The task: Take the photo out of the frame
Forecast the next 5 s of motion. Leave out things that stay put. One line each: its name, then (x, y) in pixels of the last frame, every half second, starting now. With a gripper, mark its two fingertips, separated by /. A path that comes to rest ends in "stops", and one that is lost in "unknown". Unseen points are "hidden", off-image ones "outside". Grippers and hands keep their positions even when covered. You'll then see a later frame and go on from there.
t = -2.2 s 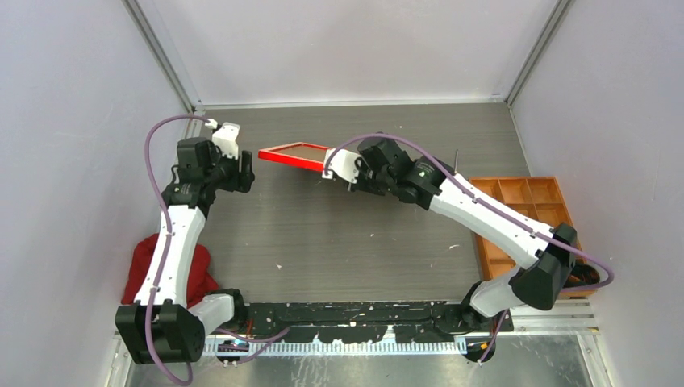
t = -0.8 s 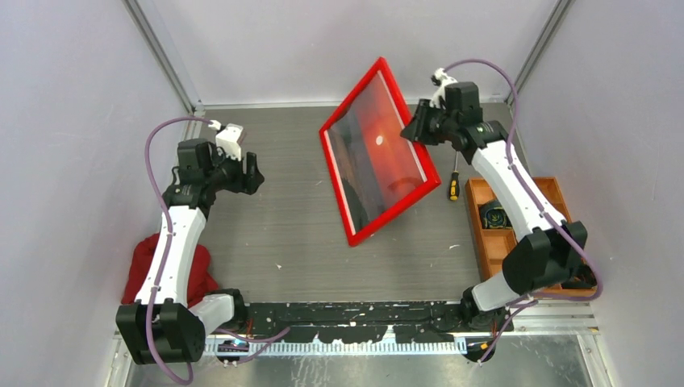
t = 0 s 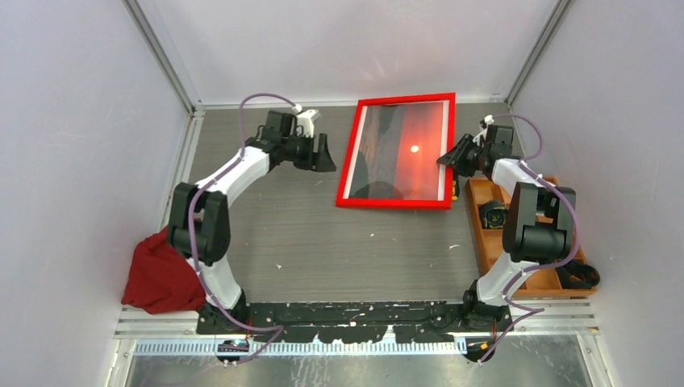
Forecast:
red picture frame: (399, 151) (397, 157) (397, 159) (398, 161) (399, 161) (397, 160) (395, 153) (390, 150) (378, 148) (354, 152) (324, 159)
robot's left gripper: (320, 165)/(335, 168) (333, 169)/(349, 169) (337, 185)/(353, 185) (338, 187)/(353, 187) (340, 191)/(354, 191) (339, 193)/(353, 192) (338, 193)/(352, 192) (335, 192)/(349, 190) (322, 188)/(336, 187) (299, 191)/(314, 189) (270, 187)/(285, 183)
robot's right gripper: (440, 162)/(446, 167) (438, 170)/(444, 174) (437, 175)/(443, 180) (438, 177)/(444, 181) (437, 178)/(445, 183) (435, 175)/(443, 181) (433, 161)/(440, 168) (431, 155)/(434, 160) (417, 153)/(420, 158) (392, 156)/(395, 159) (364, 159)/(368, 162)

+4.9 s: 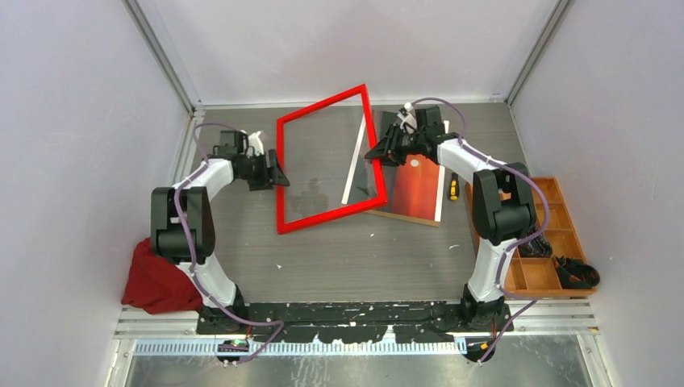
red picture frame: (326, 159) (310, 160) (294, 162) (277, 166) (266, 171) (263, 172) stops
robot's left gripper: (273, 187)/(288, 183) (246, 187)/(260, 180) (220, 193)/(235, 185) (213, 193)/(229, 186) (211, 194)/(228, 187) (212, 195)/(229, 188) (213, 194)/(230, 187) (215, 194)/(231, 187) (220, 186)/(237, 181) (255, 163)/(278, 171) (314, 175)/(331, 198)
robot's right gripper: (366, 159)/(370, 162) (347, 163)/(351, 166) (330, 163)/(335, 166) (314, 171)/(320, 174) (300, 185)/(310, 190) (298, 185)/(314, 191) (297, 187)/(315, 190) (297, 191)/(315, 190) (339, 158)/(357, 156) (399, 162)/(420, 164) (424, 176)/(447, 182)

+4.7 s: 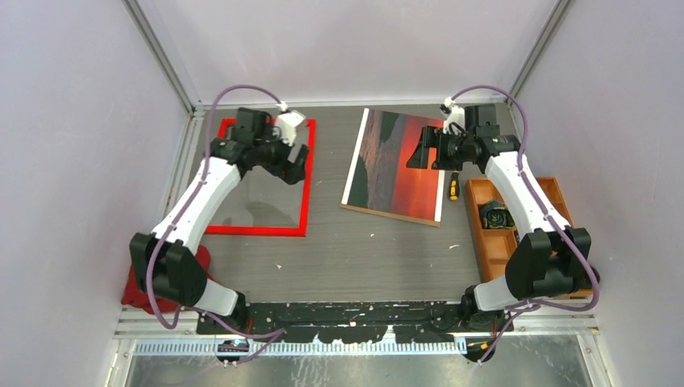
robot's left gripper: (284, 160)/(306, 176) (325, 186)/(340, 211) (333, 197)/(350, 217) (337, 196)/(357, 210) (340, 204)/(358, 215) (343, 207)/(360, 215) (345, 213)/(355, 217) (342, 212)/(348, 213) (334, 200)/(345, 204) (335, 203)/(347, 206) (336, 208)/(348, 210)
robot's right gripper: (409, 165)/(432, 167) (428, 182)/(450, 190) (426, 193)/(446, 202) (425, 198)/(446, 208) (424, 202)/(444, 213) (423, 201)/(443, 212) (425, 201)/(445, 211) (426, 197)/(446, 206) stops

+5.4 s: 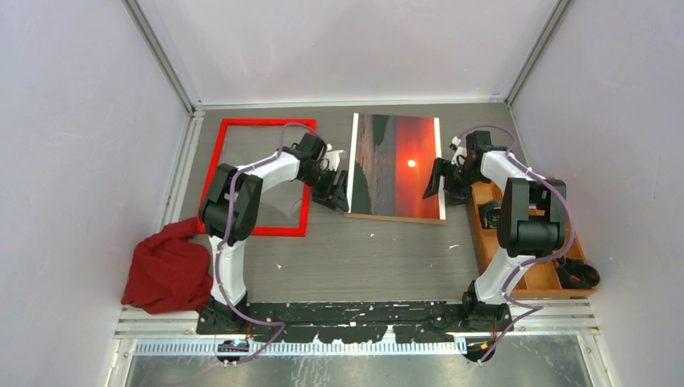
robot's left gripper: (337, 208)/(349, 209) (337, 208)/(349, 209) (339, 209)/(351, 210) (340, 209)/(351, 210) (340, 207)/(350, 206) (341, 207)/(349, 204) (345, 206)/(351, 203) (345, 205)/(349, 203) (343, 204)/(349, 201) (343, 203)/(348, 200) (348, 198)/(349, 198)

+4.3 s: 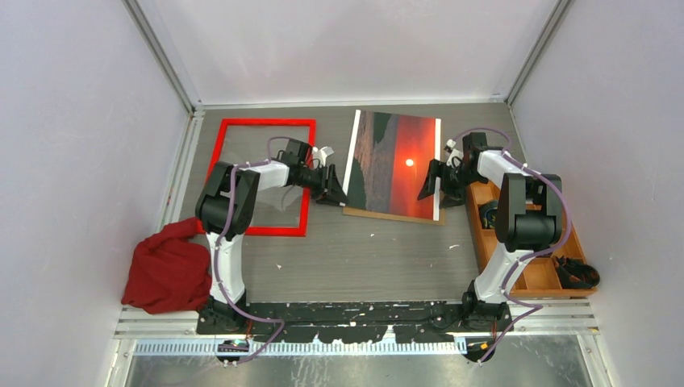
sunset photo: (393, 163) (393, 158) (392, 154) (390, 150) (385, 147) (382, 148) (370, 145) (353, 148) (340, 170) (326, 193) (330, 190)
robot's left gripper: (343, 204)/(348, 201) (346, 200)/(348, 199) (353, 191)/(353, 191) (357, 174)/(358, 174) (361, 174)/(361, 174) (361, 174)/(362, 174) (358, 173)/(362, 163) (301, 130)/(303, 117) (248, 150)/(253, 136) (243, 164)/(251, 151) (250, 167)/(265, 158)
robot's right gripper: (419, 199)/(438, 207) (419, 199)/(438, 207) (420, 193)/(442, 200) (399, 187)/(423, 169) (388, 195)/(404, 171) (387, 192)/(391, 184) (390, 180)/(390, 180) (387, 173)/(388, 173) (365, 220)/(365, 220) (367, 219)/(367, 218) (369, 213)/(369, 213)

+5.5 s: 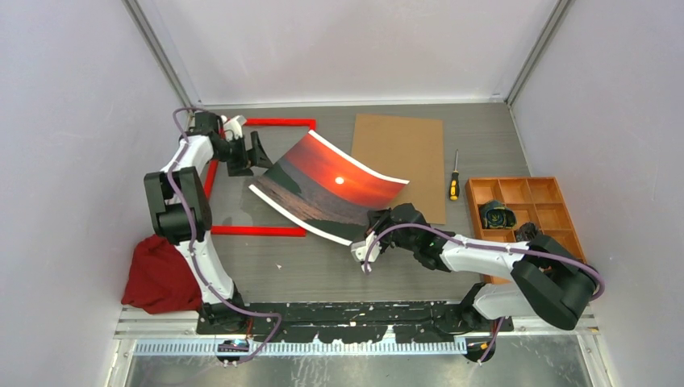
robot's left gripper: (254, 173)/(274, 166) (261, 178)/(278, 172) (273, 178)/(275, 177) (272, 183)/(273, 182) (269, 192)/(270, 191) (266, 197)/(266, 196) (273, 203)/(273, 202) (267, 214)/(281, 193) (250, 183)/(272, 173) (238, 187)/(265, 195) (238, 184)/(266, 197)
robot's right gripper: (367, 213)/(367, 213) (367, 215)/(367, 214) (369, 217)/(366, 211) (384, 216)/(384, 187) (399, 208)/(408, 178) (404, 194)/(420, 168) (402, 183)/(424, 161) (402, 183)/(425, 161) (408, 177)/(436, 159) (435, 172)/(472, 162) (445, 192)/(482, 182)

